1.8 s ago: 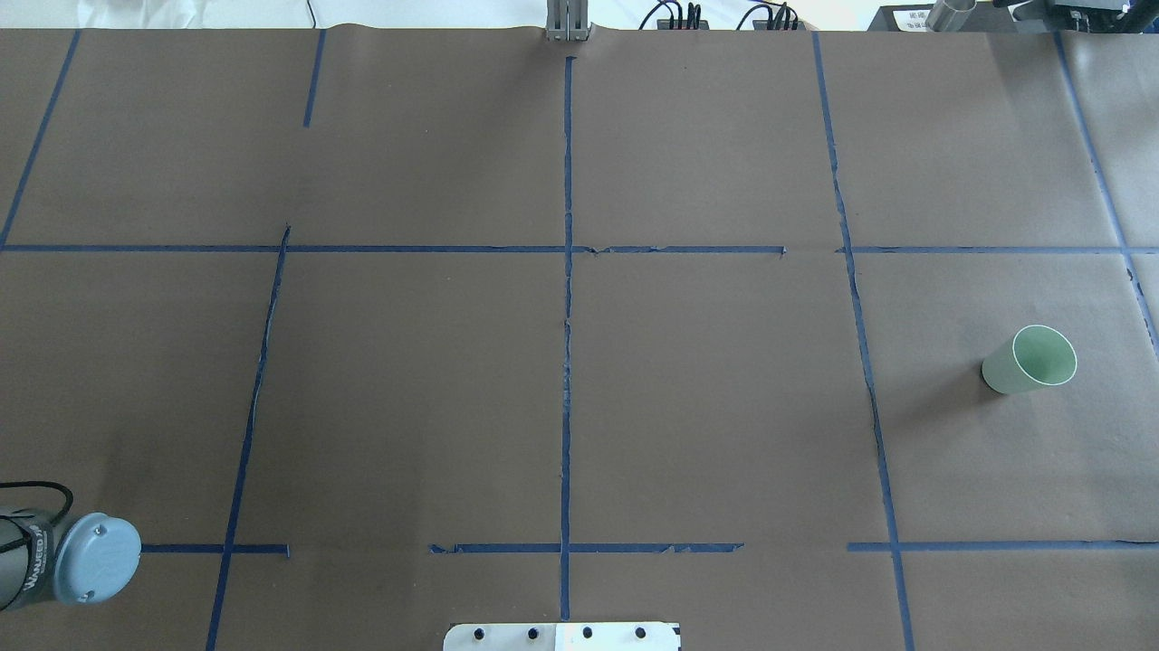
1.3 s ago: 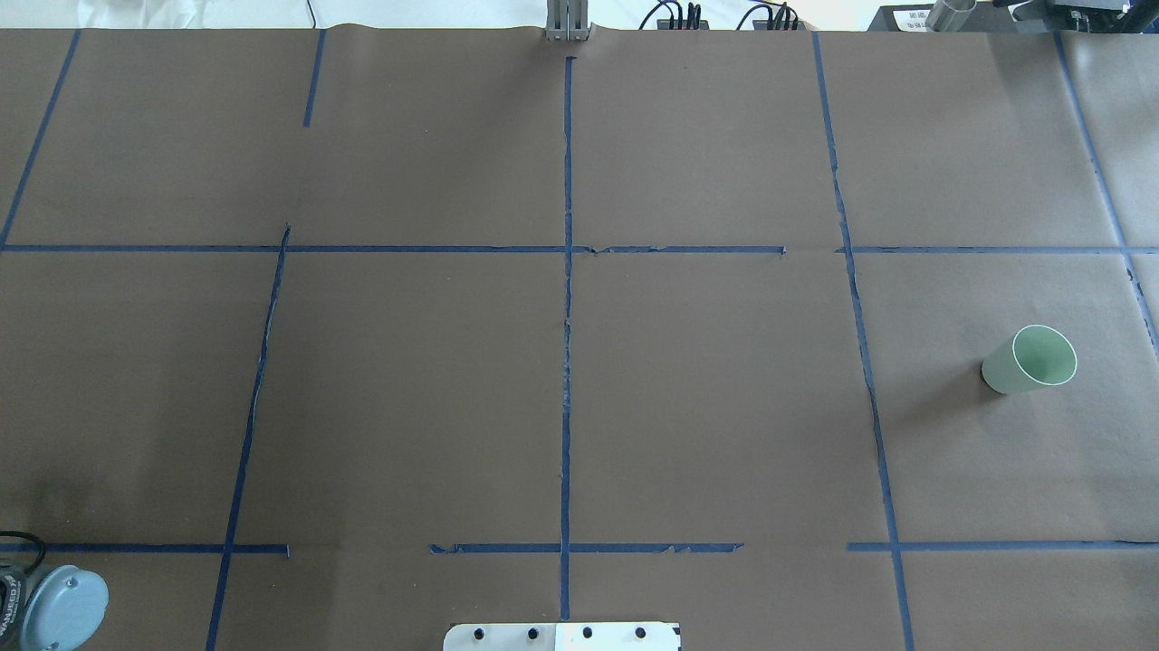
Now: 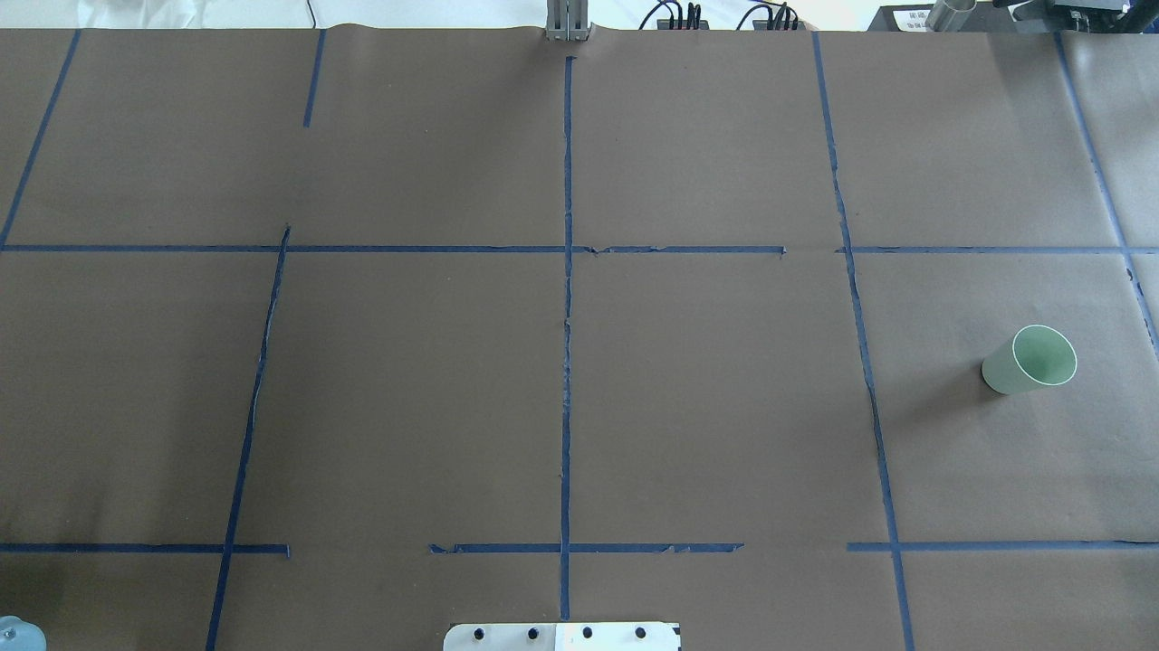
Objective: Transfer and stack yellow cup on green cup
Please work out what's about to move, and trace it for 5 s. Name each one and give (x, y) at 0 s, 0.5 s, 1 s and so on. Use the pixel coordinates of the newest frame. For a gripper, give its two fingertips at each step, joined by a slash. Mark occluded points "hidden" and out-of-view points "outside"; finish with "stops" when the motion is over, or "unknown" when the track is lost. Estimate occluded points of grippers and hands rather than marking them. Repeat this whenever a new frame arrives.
robot's left gripper: outside outside outside outside outside outside outside outside outside outside (65, 19)/(123, 13)

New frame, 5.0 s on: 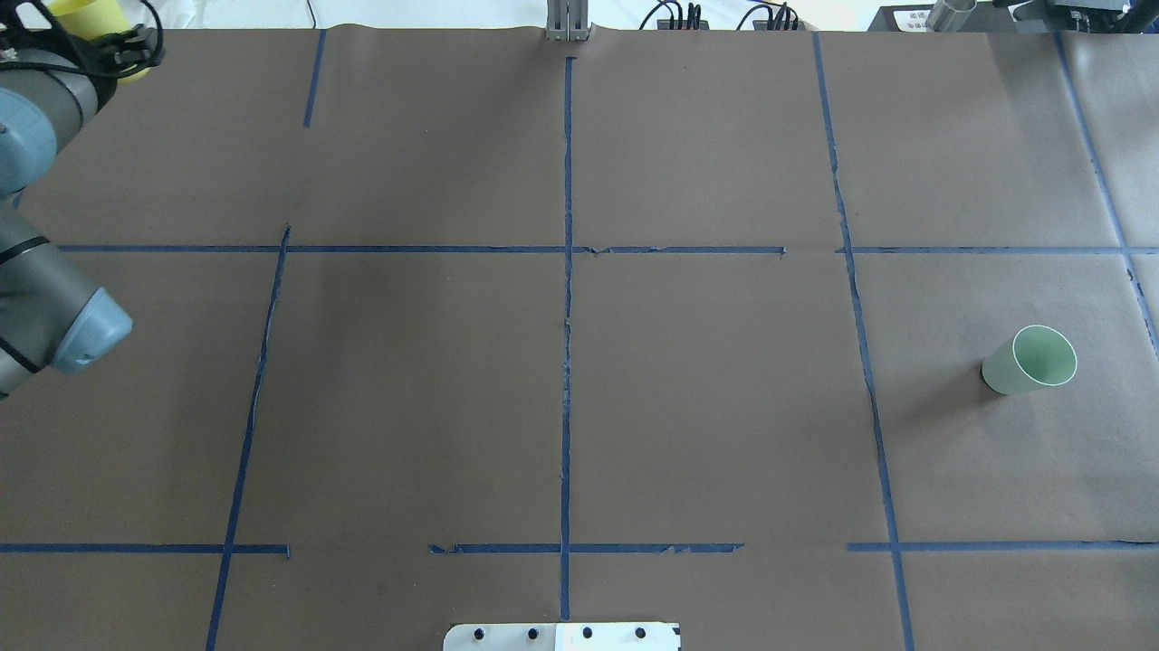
yellow cup: (100, 29) (294, 20) (433, 52) (534, 81) (584, 95) (595, 105) (597, 115) (599, 126) stops
robot's left gripper: (75, 14)/(133, 9) outside (415, 40)/(472, 49) (511, 75)/(571, 81) (555, 86)/(613, 89) (564, 100)/(621, 103) (566, 114)/(623, 118) stops
robot's right gripper: outside outside outside (1108, 202)/outside (954, 143)/(1023, 144) (818, 90)/(895, 100) (692, 20)/(773, 36) (607, 25)/(690, 38) (580, 71)/(664, 80) (583, 94)/(666, 99) (592, 117)/(667, 118)

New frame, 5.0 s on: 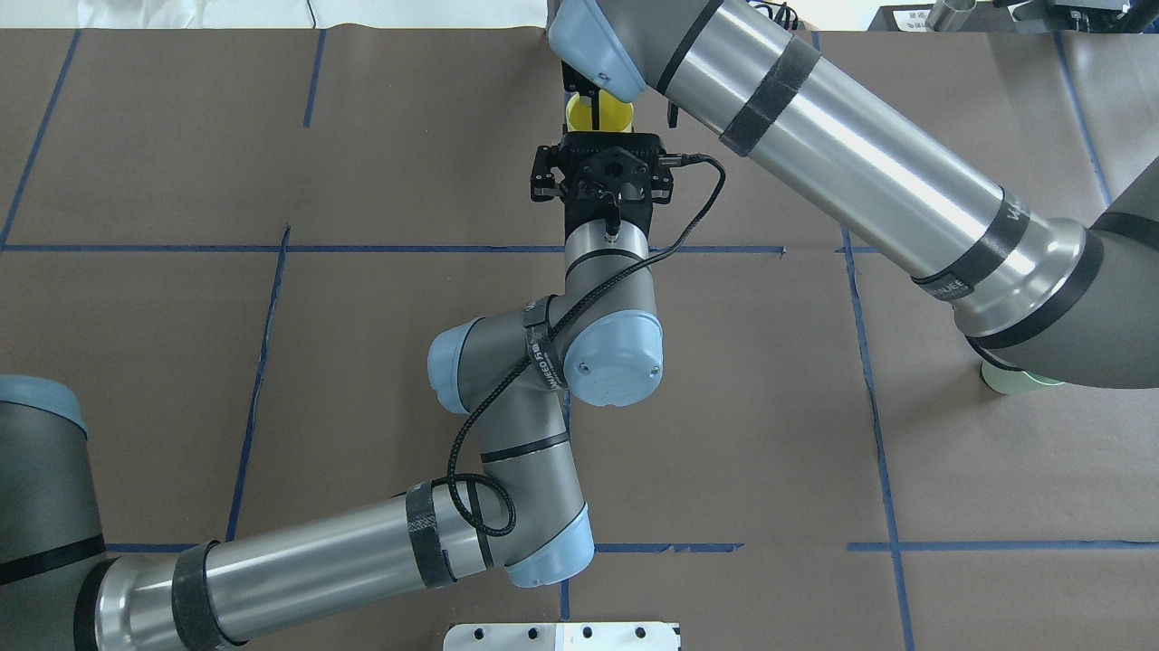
yellow cup: (599, 127) (599, 127) (599, 127) (599, 127) (600, 126) (601, 124) (603, 122) (603, 102) (608, 20) hidden hidden
robot's left gripper: (567, 119)/(623, 123) (567, 119)/(623, 122) (567, 118)/(623, 121) (567, 117)/(624, 121) (567, 117)/(624, 121) (567, 117)/(624, 121) (556, 121)/(626, 126) (543, 128)/(621, 134) (527, 139)/(602, 146) (509, 125)/(584, 140) (425, 71)/(498, 95)
robot's right gripper: (593, 118)/(666, 119) (610, 129)/(658, 129) (611, 129)/(649, 129) (613, 132)/(648, 131) (620, 131)/(646, 131) (628, 130)/(636, 130) (633, 126)/(640, 126) (635, 98)/(641, 98) outside outside outside

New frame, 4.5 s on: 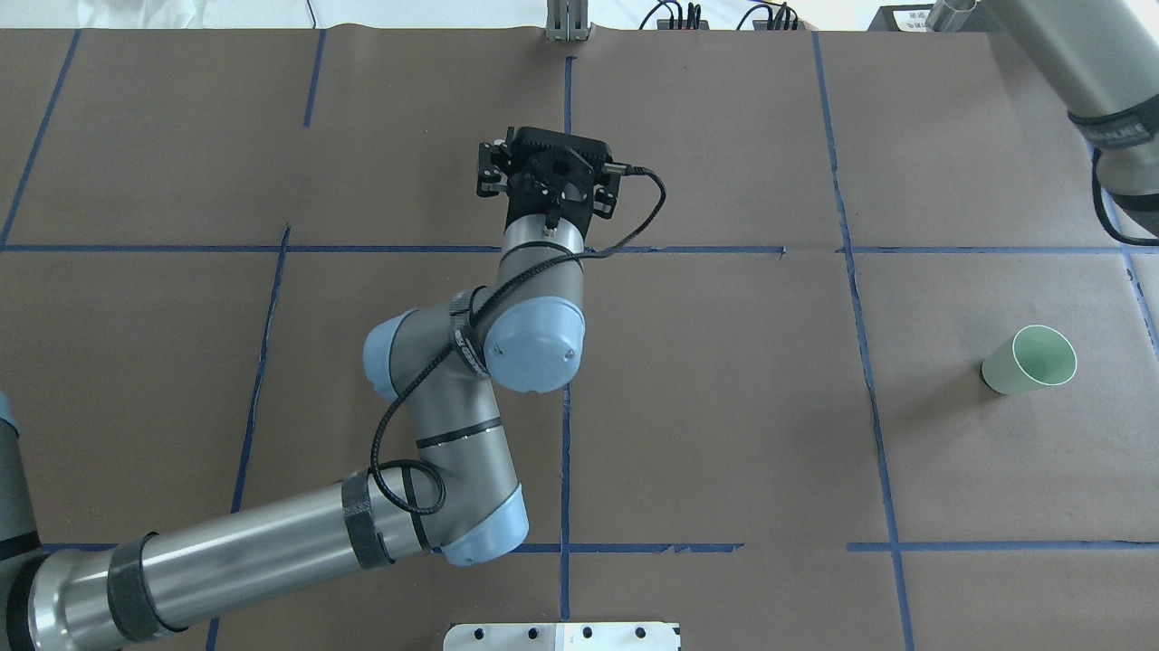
yellow cup: hidden hidden (1004, 46) (1050, 125) (1096, 205) (1123, 277) (1104, 318) (1086, 330) (1076, 340) (1041, 354) (1040, 354)
robot's left gripper: (508, 121)/(583, 137) (419, 70)/(492, 94) (314, 52)/(383, 85) (186, 49)/(254, 86) (57, 59)/(137, 94) (12, 101)/(98, 124) (21, 126)/(107, 137) (21, 126)/(107, 137) (22, 125)/(108, 137) (23, 126)/(109, 137) (10, 121)/(89, 141)
robot's right gripper: outside outside (1090, 31)/(1093, 30) outside outside (1140, 291)/(1143, 290) (1118, 329)/(1121, 328) (1090, 337)/(1092, 336) (1082, 346)/(1085, 345) (1059, 345)/(1092, 340) (1113, 331)/outside

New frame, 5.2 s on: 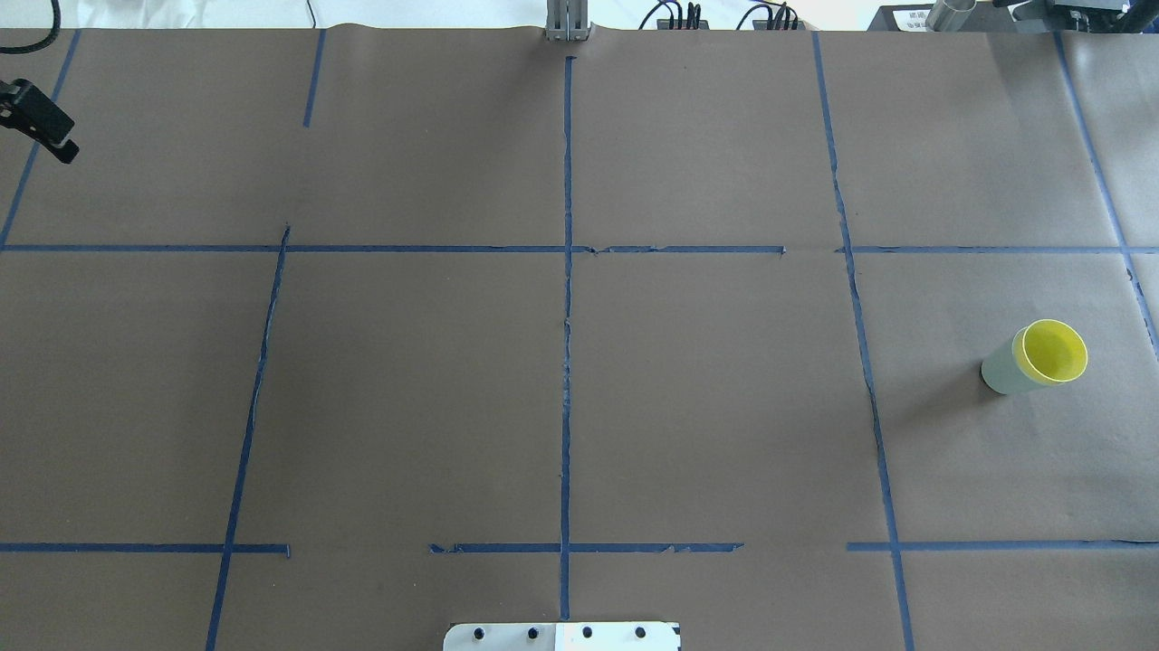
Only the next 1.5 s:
robot's left gripper: outside/(47, 133) outside outside outside

